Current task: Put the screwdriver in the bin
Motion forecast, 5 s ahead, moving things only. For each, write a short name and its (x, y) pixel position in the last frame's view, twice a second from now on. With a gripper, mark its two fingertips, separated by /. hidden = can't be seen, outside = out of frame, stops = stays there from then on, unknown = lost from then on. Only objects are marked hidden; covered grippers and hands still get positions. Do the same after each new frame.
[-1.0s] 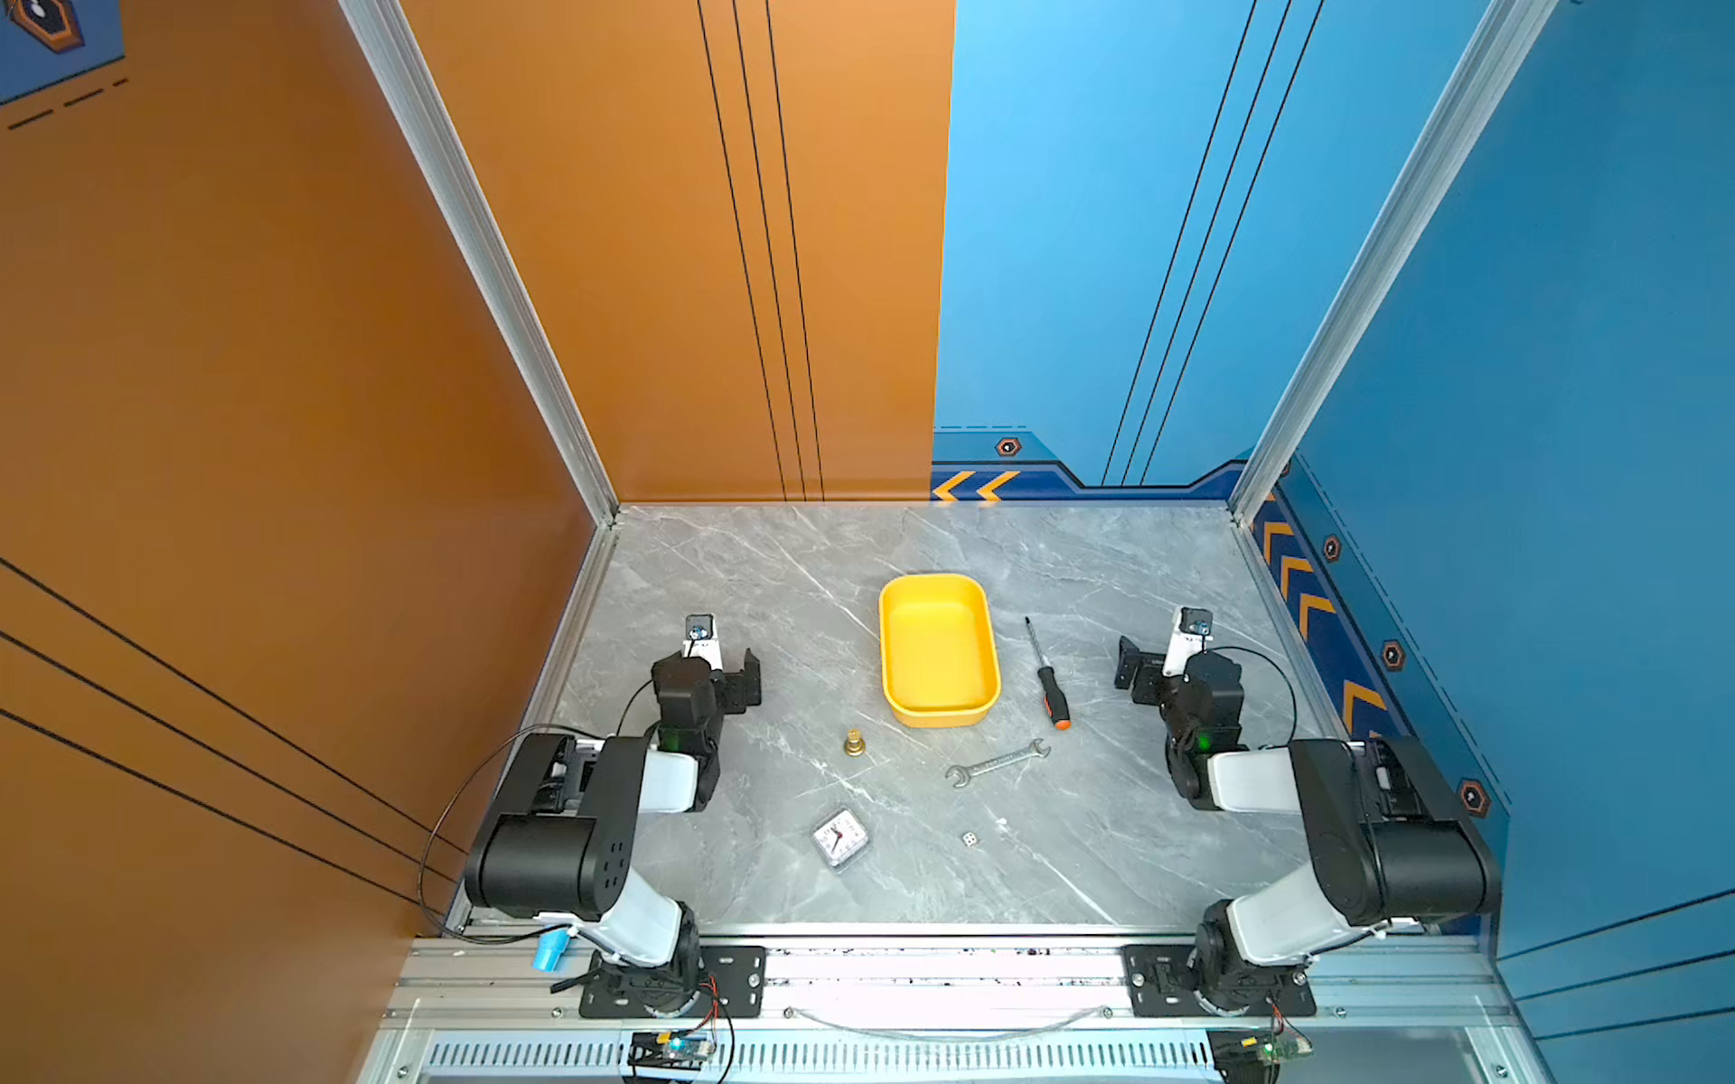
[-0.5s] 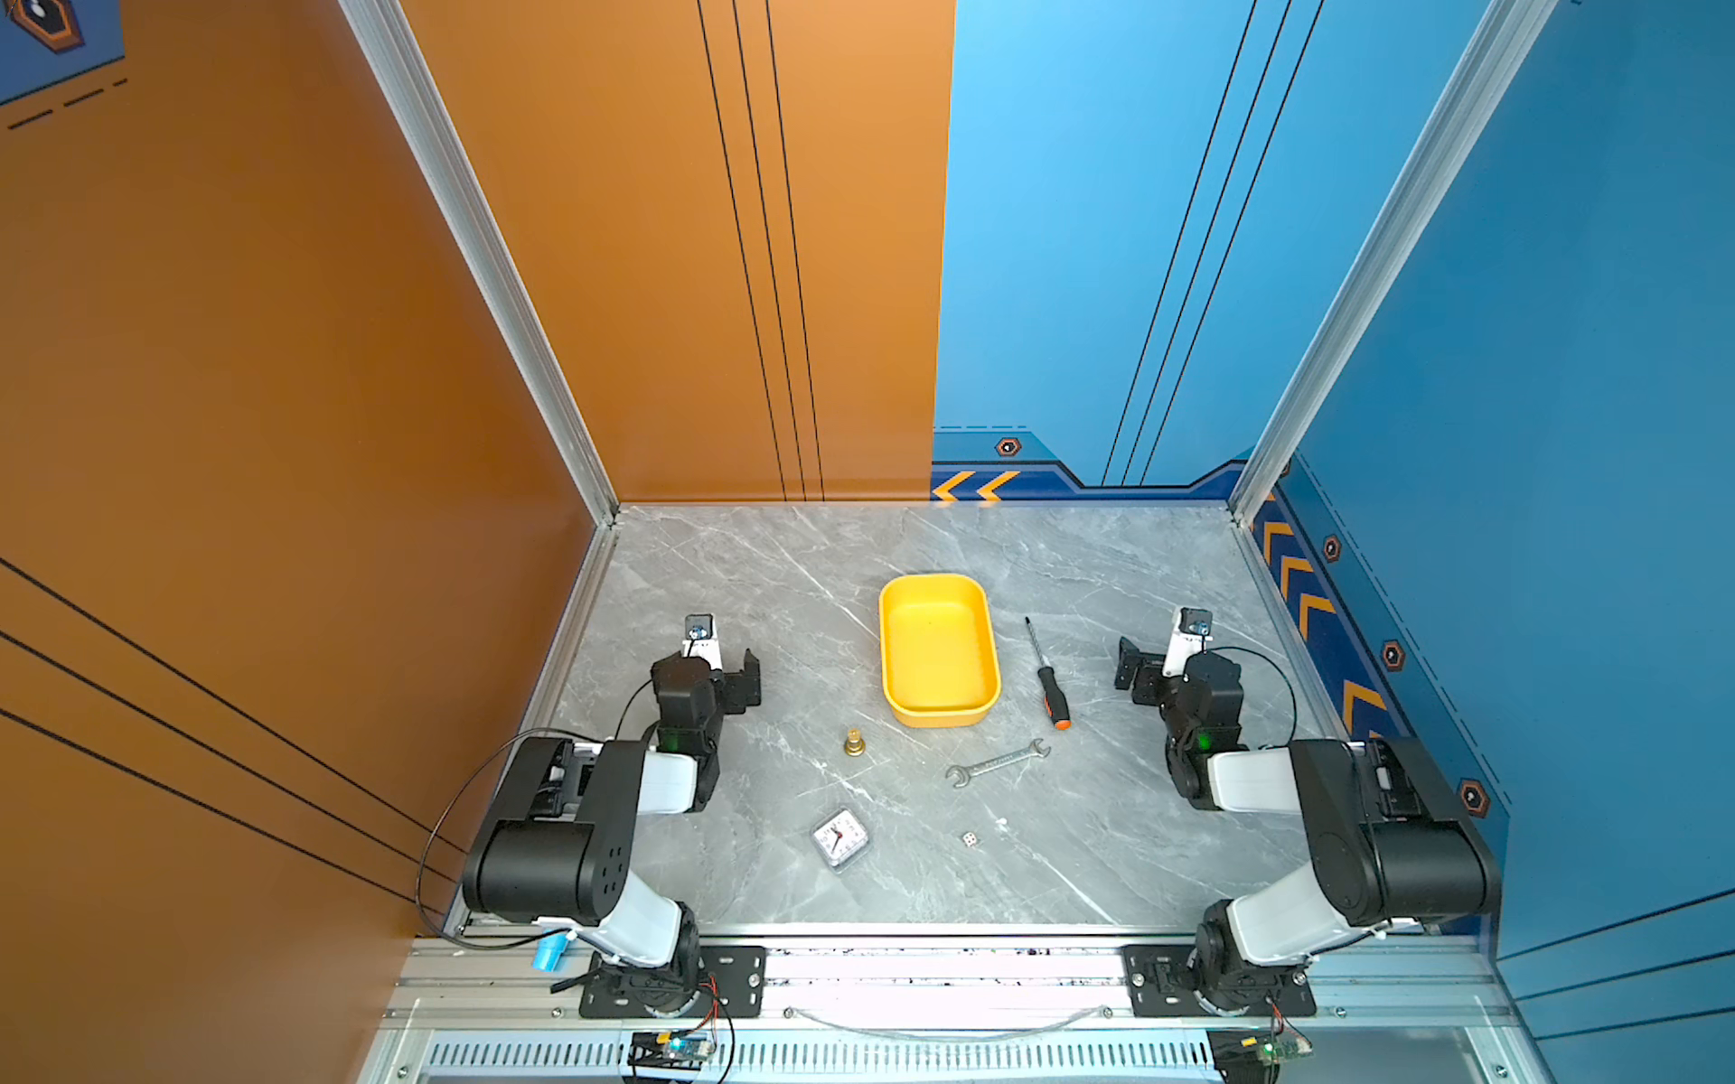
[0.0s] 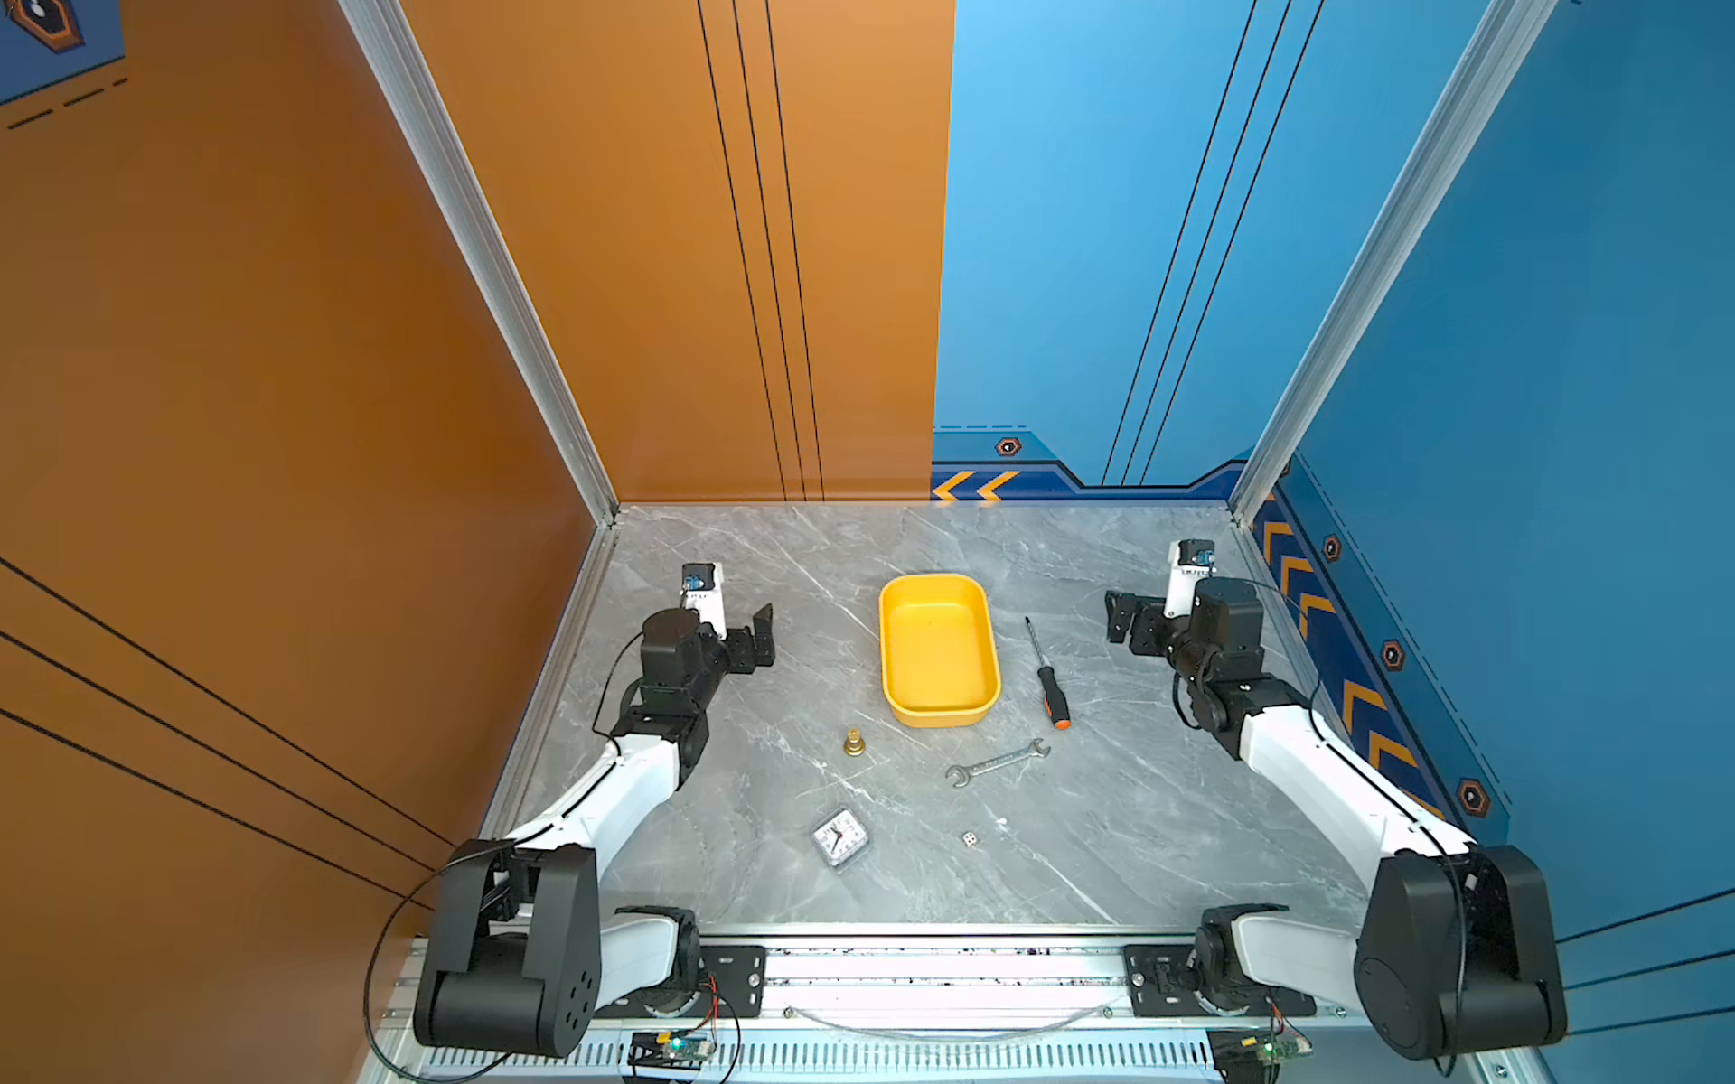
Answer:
black and orange screwdriver: (1049, 680) (1049, 680) (1049, 680) (1049, 680) (1049, 680) (1047, 680) (1051, 659) (1038, 619) (990, 600) (953, 625) (950, 646)
left gripper: (770, 615)/(767, 604) (827, 642)/(821, 634) (842, 655)/(837, 647) (846, 658)/(840, 650) stops
right gripper: (1109, 604)/(1109, 591) (1027, 691)/(1044, 675) (1022, 699)/(1041, 682) (1027, 707)/(1049, 693) (1035, 705)/(1059, 696) (1038, 705)/(1057, 696) (1043, 683)/(1061, 676) (1026, 645)/(1045, 641) (976, 632)/(996, 632) (940, 660)/(962, 657) (934, 681)/(958, 679)

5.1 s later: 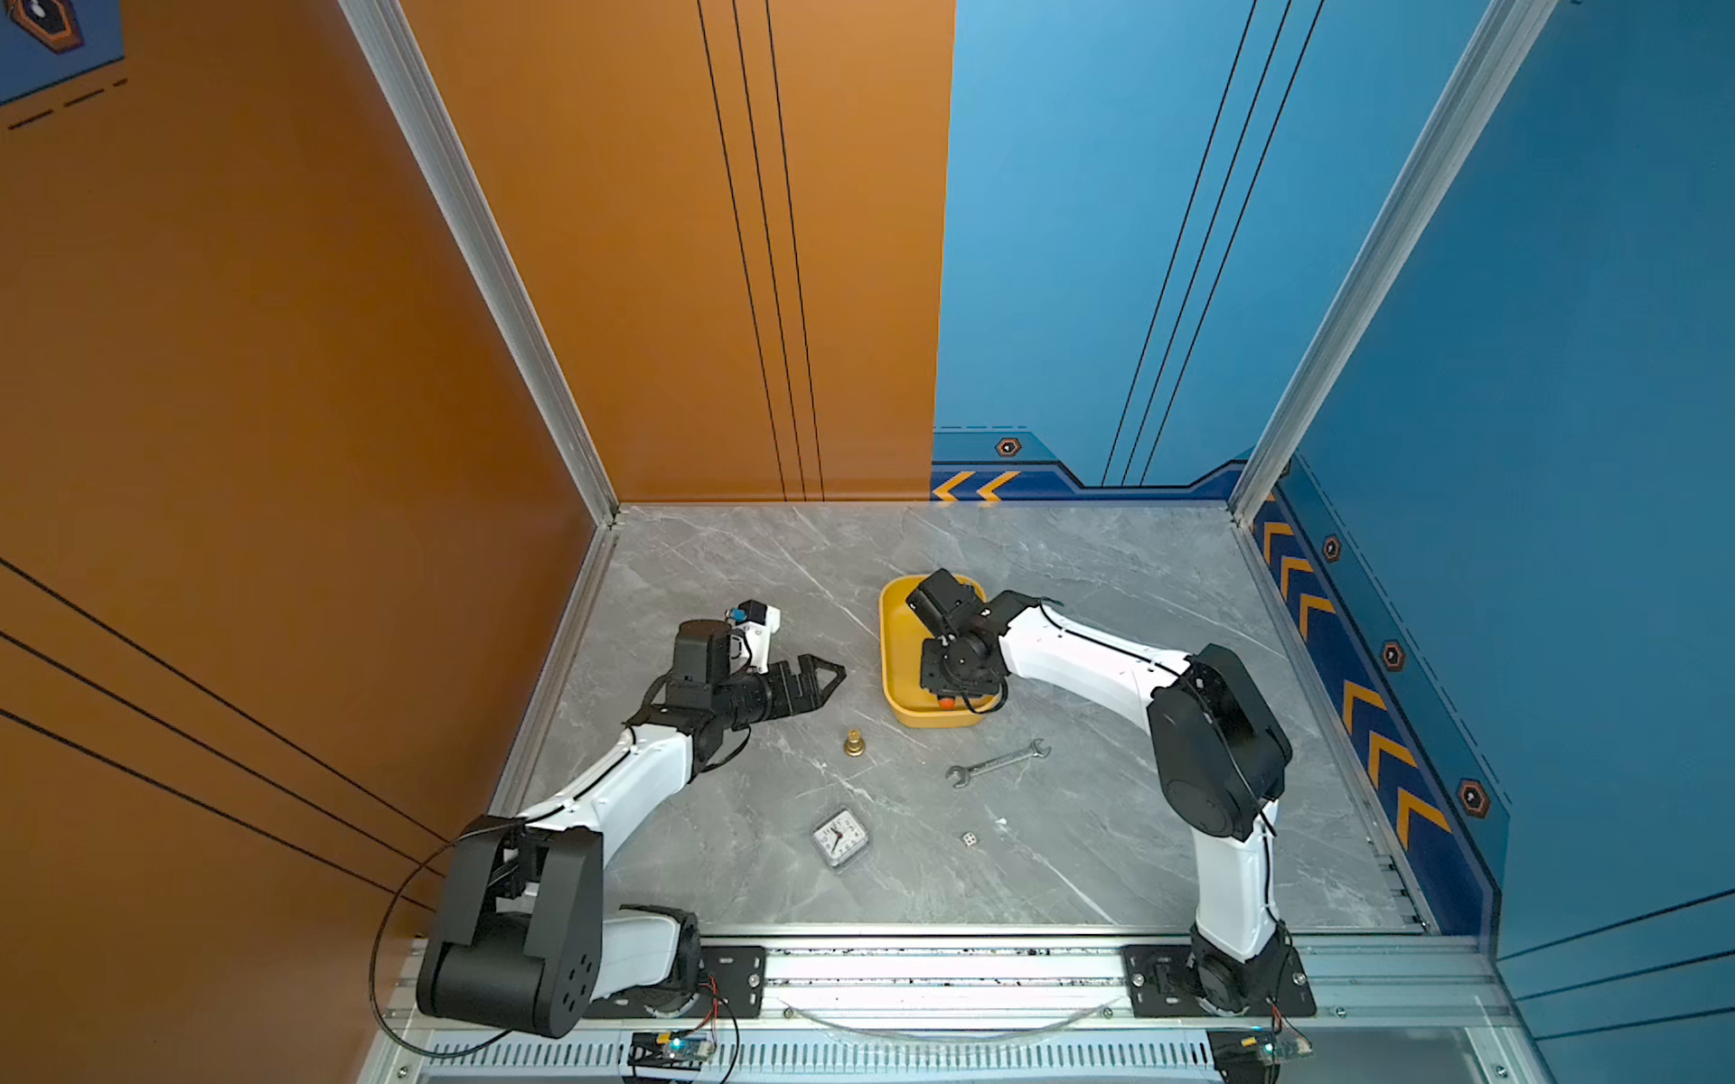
left gripper: (846, 672)/(840, 664) (846, 672)/(840, 664) (846, 675)/(840, 667) (846, 675)/(840, 667) (846, 675)/(840, 667) (845, 675)/(840, 667) (843, 677)/(838, 669) (813, 656)/(808, 648) (771, 645)/(767, 636) (747, 656)/(743, 646) (752, 659)/(746, 648)
right gripper: (933, 686)/(957, 683) (937, 688)/(959, 685) (943, 688)/(965, 686) (942, 689)/(966, 686) (938, 691)/(971, 688) (939, 683)/(973, 681) (946, 659)/(973, 656) (1046, 664)/(1060, 645) (1095, 678)/(1104, 662) (1119, 667)/(1122, 653) (1127, 655)/(1133, 641)

